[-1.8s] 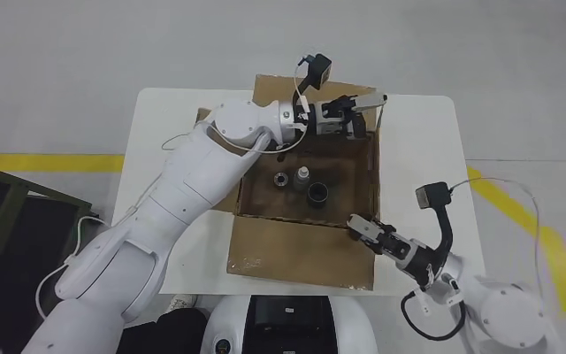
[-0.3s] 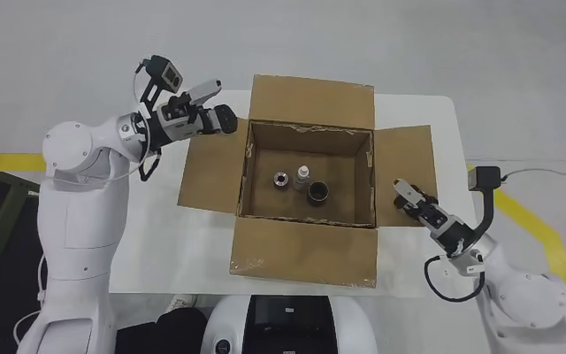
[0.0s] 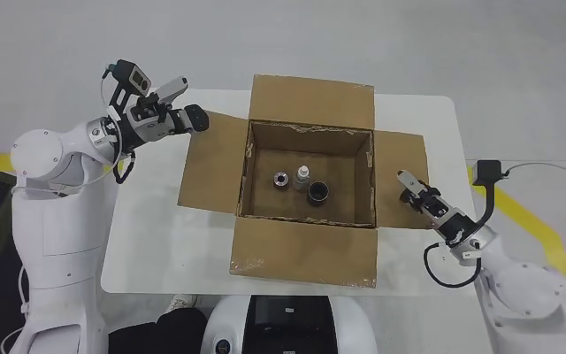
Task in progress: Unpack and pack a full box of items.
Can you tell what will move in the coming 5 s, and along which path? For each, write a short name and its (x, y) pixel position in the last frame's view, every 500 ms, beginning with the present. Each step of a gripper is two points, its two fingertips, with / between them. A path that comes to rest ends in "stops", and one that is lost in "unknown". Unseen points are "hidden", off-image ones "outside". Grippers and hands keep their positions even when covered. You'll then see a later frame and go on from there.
cardboard box: (308, 176) (308, 176) (305, 173) (298, 173) (291, 173) stops
small white-capped bottle: (302, 178) (302, 178) (298, 175) (292, 175) (286, 174) stops
dark metal cylinder: (317, 193) (317, 193) (315, 189) (309, 189) (304, 189) hidden hidden hidden hidden hidden hidden
silver metal bushing: (280, 181) (280, 181) (278, 179) (272, 178) (266, 178) stops
robot's left gripper: (208, 118)/(185, 81) (185, 112)/(155, 74) (180, 113)/(147, 74) (170, 113)/(137, 74) (162, 111)/(130, 73) stops
robot's right gripper: (400, 173)/(405, 184) (384, 168)/(392, 185) (362, 155)/(378, 170) (349, 151)/(365, 167) (359, 136)/(381, 150) (316, 133)/(355, 126) (266, 160)/(313, 135) (259, 179)/(304, 148) (256, 188)/(297, 158) (257, 188)/(295, 162) (268, 183)/(288, 169)

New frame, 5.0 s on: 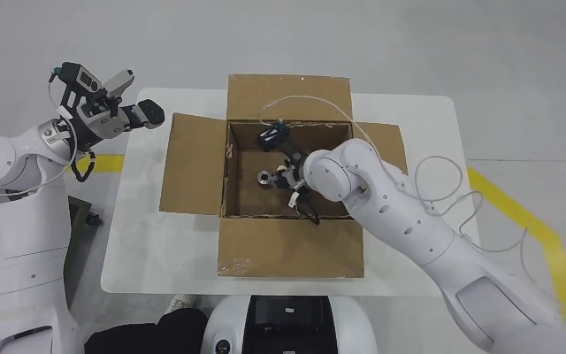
small white-capped bottle: (282, 176) (279, 168) (282, 158) (305, 144) (373, 135) (425, 142) (451, 153) (460, 166) (453, 177) (440, 184) (432, 190)
robot's right gripper: (268, 183)/(288, 169) (271, 174)/(284, 165) (270, 160)/(284, 151) (295, 144)/(312, 137) (363, 130)/(381, 126) (417, 136)/(435, 137) (449, 144)/(466, 146) (456, 161)/(473, 163) (444, 170)/(459, 174) (435, 178)/(450, 182) (425, 185)/(441, 188)

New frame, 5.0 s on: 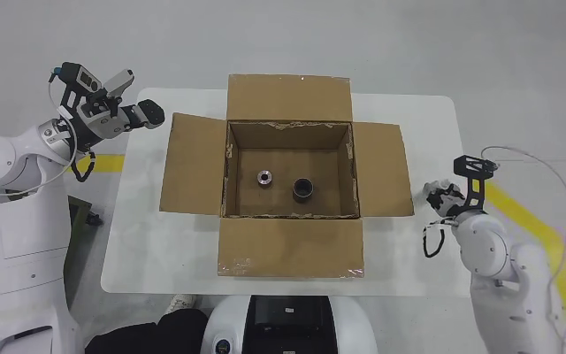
small white-capped bottle: (432, 190) (428, 204) (428, 206) hidden hidden hidden hidden hidden hidden hidden hidden
robot's right gripper: (425, 185)/(441, 188) (413, 194)/(437, 200) (414, 188)/(471, 201) (414, 160)/(479, 166) (356, 143)/(418, 131) (298, 157)/(352, 128) (269, 177)/(312, 139) (281, 193)/(319, 157) (280, 202)/(317, 168) (278, 206)/(313, 171) (284, 210)/(317, 177)

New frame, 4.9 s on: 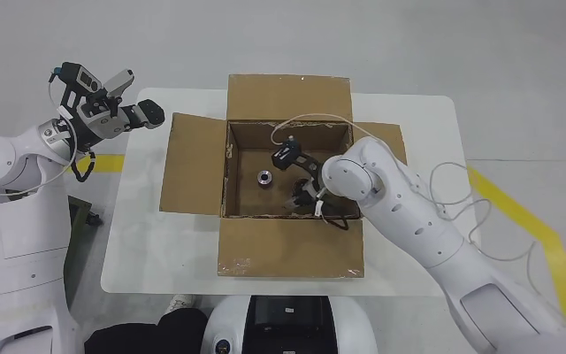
dark metal cylinder: (302, 189) (302, 189) (302, 189) (301, 184) (299, 175) (311, 165) (333, 158) (373, 164) (413, 176) (435, 201) (451, 224)
robot's right gripper: (283, 209)/(317, 175) (286, 210)/(315, 181) (288, 203)/(311, 181) (288, 197)/(306, 180) (283, 187)/(302, 169) (283, 179)/(305, 162) (311, 169)/(336, 153) (352, 171)/(379, 160) (392, 182)/(419, 174) (429, 201)/(456, 196) (433, 227)/(460, 225)

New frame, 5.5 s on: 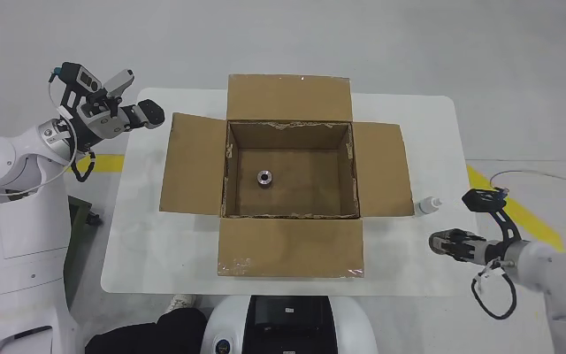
dark metal cylinder: (447, 242) (436, 236) (426, 233) (422, 232) stops
robot's right gripper: (429, 240)/(455, 241) (418, 234)/(444, 236) (408, 229)/(434, 232) (404, 229)/(430, 233) (403, 227)/(428, 232) (398, 221)/(446, 231) (410, 217)/(467, 226) (427, 192)/(490, 198) (378, 159)/(432, 151) (304, 147)/(354, 119) (262, 166)/(305, 129)

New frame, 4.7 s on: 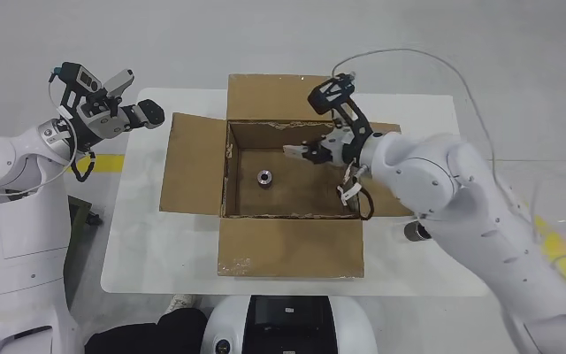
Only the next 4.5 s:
silver metal bushing: (264, 178) (264, 178) hidden (264, 178) (264, 178) (264, 177) (263, 171) (285, 164) (313, 156) (341, 148)
robot's right gripper: (282, 152)/(329, 120) (257, 176)/(296, 136) (242, 195)/(274, 153) (248, 201)/(275, 159) (253, 200)/(279, 161) (252, 195)/(271, 169) (257, 183)/(265, 171) (259, 179)/(269, 167) (270, 171)/(282, 158) (316, 157)/(331, 147)

